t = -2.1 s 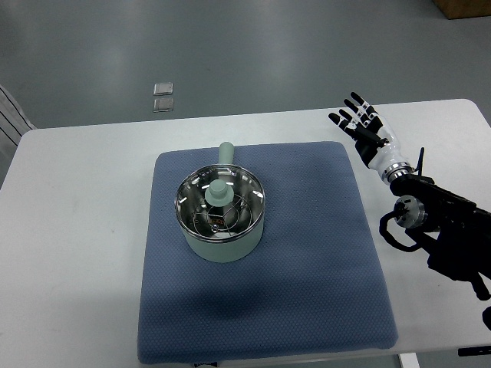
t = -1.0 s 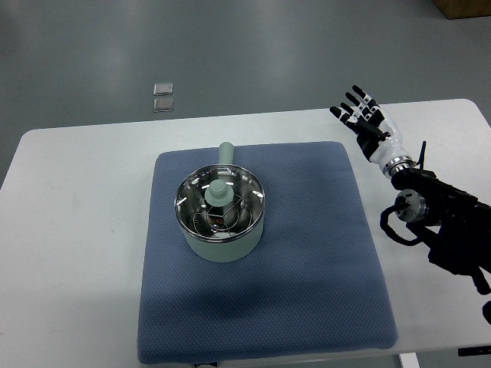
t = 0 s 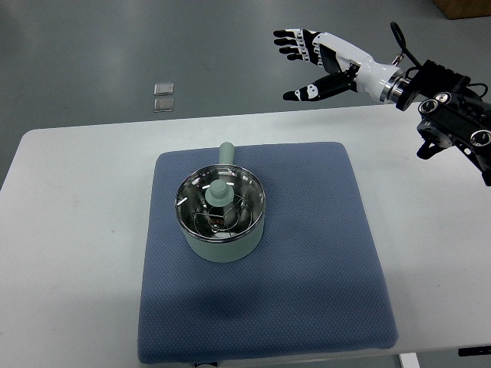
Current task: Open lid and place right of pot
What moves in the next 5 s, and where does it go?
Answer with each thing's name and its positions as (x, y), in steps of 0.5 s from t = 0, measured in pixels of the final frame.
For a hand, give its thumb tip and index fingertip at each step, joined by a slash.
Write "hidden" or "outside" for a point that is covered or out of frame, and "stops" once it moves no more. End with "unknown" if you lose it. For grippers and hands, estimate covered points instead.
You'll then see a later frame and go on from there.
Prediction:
white and black robot hand: (285, 97)/(280, 51) (260, 142)/(200, 100) (246, 191)/(180, 185) (245, 190)/(183, 186) (243, 190)/(186, 186) (244, 193)/(187, 189) (245, 196)/(188, 192) (245, 197)/(197, 194) (237, 195)/(198, 196) (233, 194)/(195, 192) (231, 196)/(197, 196)

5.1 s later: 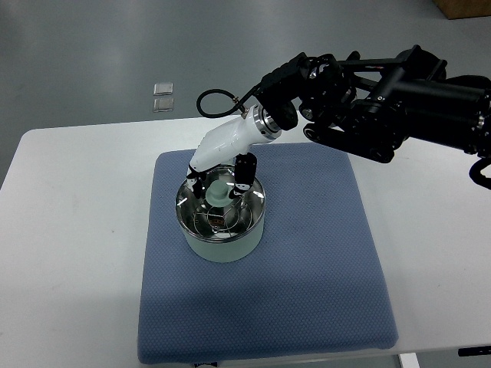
glass lid with green knob: (220, 202) (219, 202) (219, 200) (220, 199) (222, 198) (222, 193) (221, 188) (222, 175) (248, 173) (280, 176) (312, 178)
white and black robot hand: (231, 196)/(198, 197) (226, 194)/(203, 195) (225, 193)/(205, 195) (227, 192)/(208, 194) (229, 190)/(209, 192) (229, 184)/(210, 187) (228, 176)/(210, 179) (230, 163)/(211, 166) (254, 159)/(237, 161) (285, 157)/(270, 159) (316, 155)/(303, 156)

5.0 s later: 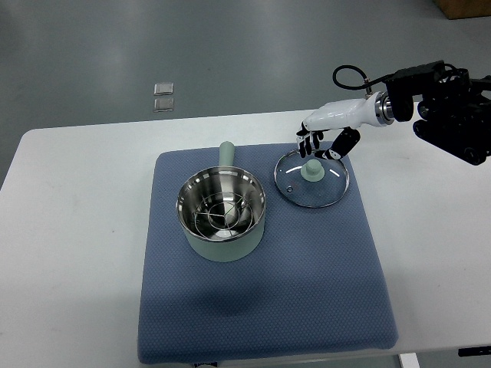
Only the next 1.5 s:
white and black robot hand: (316, 155)/(303, 156) (320, 125)/(301, 91) (329, 103)/(341, 85) (336, 113)/(348, 106)

